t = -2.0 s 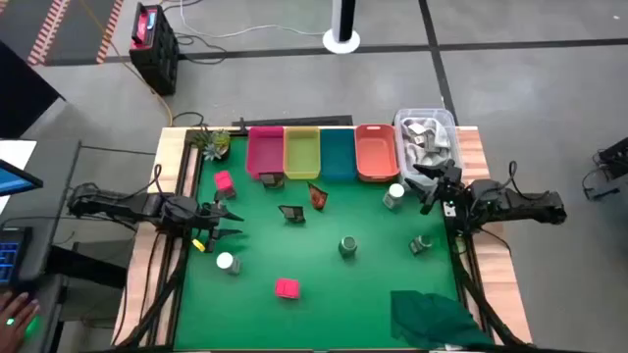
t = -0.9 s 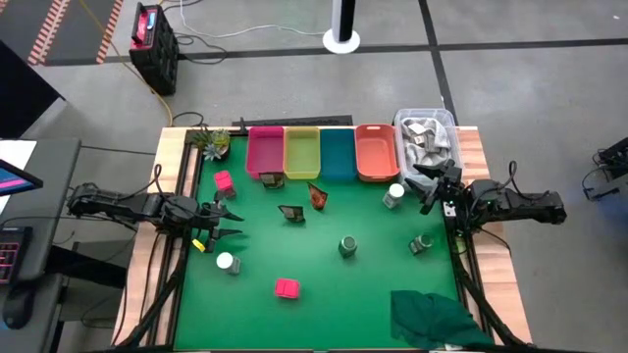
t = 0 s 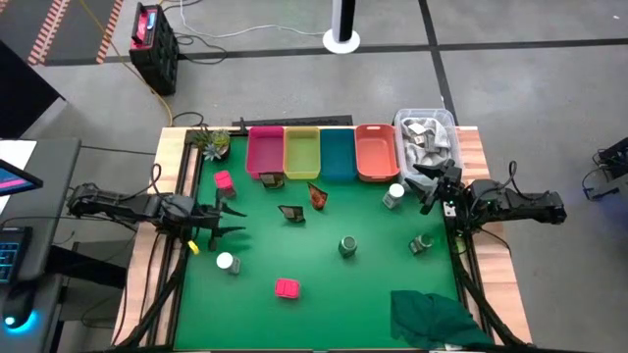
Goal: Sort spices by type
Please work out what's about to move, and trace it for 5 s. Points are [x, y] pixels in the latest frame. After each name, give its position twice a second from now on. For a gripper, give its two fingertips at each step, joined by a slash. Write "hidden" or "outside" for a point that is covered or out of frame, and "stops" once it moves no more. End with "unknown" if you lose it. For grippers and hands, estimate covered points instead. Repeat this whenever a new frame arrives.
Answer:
robot's left gripper: [248, 218]/[246, 227] [248, 210]/[248, 219] [245, 194]/[247, 201] [235, 179]/[238, 186] [242, 187]/[248, 198] [238, 233]/[243, 246] [227, 251]/[233, 265] [212, 261]/[218, 277] [212, 256]/[216, 272] [225, 252]/[225, 269] [232, 254]/[232, 271]
robot's right gripper: [405, 178]/[414, 164] [406, 176]/[413, 166] [406, 176]/[413, 165] [397, 179]/[405, 164] [375, 183]/[382, 165] [372, 171]/[382, 156] [370, 176]/[378, 160] stops

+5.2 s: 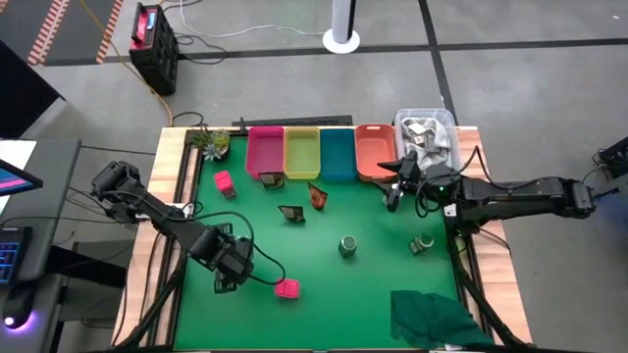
white-capped spice jar: hidden hidden hidden [264, 191] [264, 179] [265, 159] [264, 143] stops
robot's left gripper: [231, 255]/[231, 272] [231, 257]/[231, 271] [236, 235]/[236, 249] [254, 194]/[256, 206] [267, 150]/[270, 160] [262, 125]/[267, 134] [265, 135]/[268, 143] [265, 126]/[269, 140] [299, 147]/[299, 165] [294, 181]/[294, 201] [290, 173]/[291, 191]
robot's right gripper: [369, 180]/[377, 164] [369, 180]/[377, 164] [367, 182]/[375, 166] [358, 188]/[365, 172] [358, 188]/[365, 171] [357, 188]/[365, 171] [357, 188]/[365, 171] [358, 188]/[365, 171] [365, 188]/[373, 172] [380, 184]/[389, 169] [381, 189]/[389, 172]

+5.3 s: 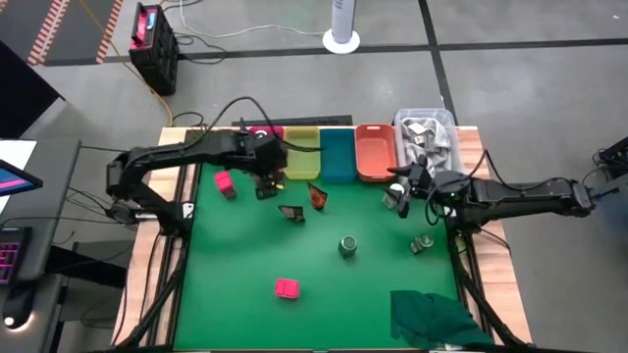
dark brown spice packet: [272, 179] [272, 179] [272, 179] [289, 162] [303, 147] [302, 146] [302, 146] [302, 148] [302, 149] hidden hidden
robot's left gripper: [272, 162]/[276, 180] [270, 167]/[272, 182] [273, 177]/[273, 177] [287, 155]/[287, 155] [300, 137]/[300, 137] [302, 138]/[302, 138] [302, 136]/[303, 141] [305, 122]/[308, 135] [317, 172]/[313, 186] [319, 183]/[315, 195] [321, 185]/[321, 185]

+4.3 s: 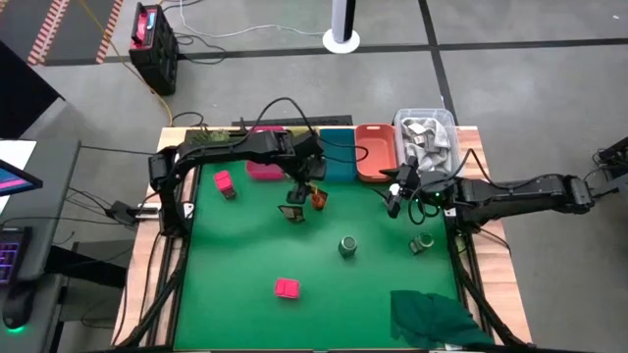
orange spice packet: [317, 196] [317, 199] [319, 169] [307, 151] [302, 160] [302, 163] [302, 163] hidden hidden hidden [302, 163]
brown and orange spice packet: [292, 213] [292, 213] [292, 213] [292, 213] [292, 213] [292, 213] [292, 213] [298, 203] [305, 190] [312, 177] [320, 119]
robot's left gripper: [319, 179]/[315, 193] [317, 192]/[317, 193] [319, 161]/[319, 161] [304, 144]/[304, 145] [302, 162]/[302, 162] [305, 155]/[306, 163] [303, 161]/[303, 174] [294, 194]/[294, 208] [293, 206]/[293, 211] [314, 168]/[314, 169] [314, 102]/[314, 102]

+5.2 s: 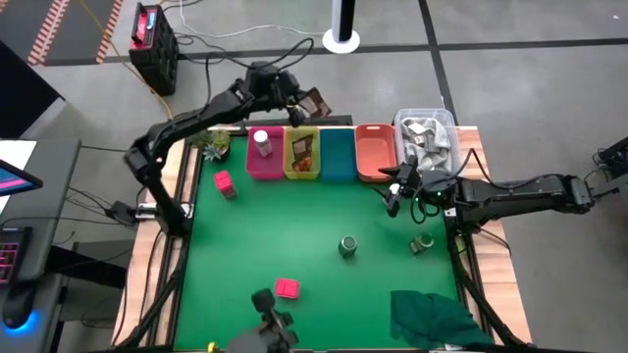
brown and orange spice packet: [315, 104] [306, 115] [294, 128] [298, 131] [300, 134] [301, 138] [303, 143] stops
robot's left gripper: [309, 94]/[309, 94] [303, 105]/[303, 105] [297, 119]/[297, 119] [301, 120]/[301, 120] [300, 123]/[300, 123] [304, 131]/[304, 131] [305, 123]/[307, 129] [299, 138]/[300, 146] [267, 173]/[269, 181] [238, 185]/[235, 199] [228, 181]/[214, 197]

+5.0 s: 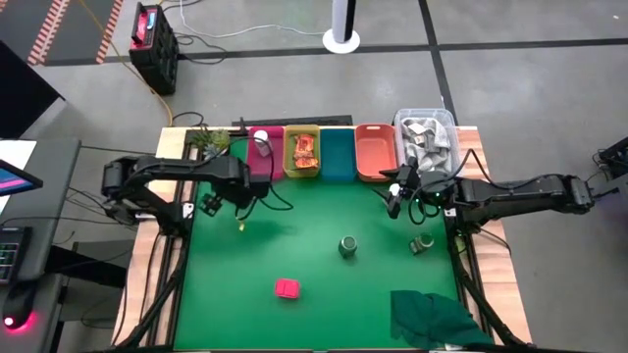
pink-lidded spice container: hidden hidden hidden hidden hidden [298, 167] [303, 193] [304, 205] [311, 200] stops
robot's left gripper: [228, 181]/[213, 198] [228, 179]/[212, 193] [226, 182]/[210, 191] [226, 178]/[217, 187] [252, 173]/[252, 186] [287, 164]/[288, 176] [298, 194]/[298, 205] [301, 205]/[300, 217] [311, 191]/[310, 206] [317, 170]/[318, 187] [310, 171]/[313, 188]
robot's right gripper: [371, 188]/[379, 172] [371, 190]/[378, 173] [370, 189]/[378, 173] [370, 189]/[378, 172] [370, 189]/[378, 172] [371, 190]/[379, 173] [368, 198]/[374, 181] [367, 197]/[373, 180] [371, 195]/[376, 178] [366, 206]/[370, 187] [340, 206]/[344, 187]

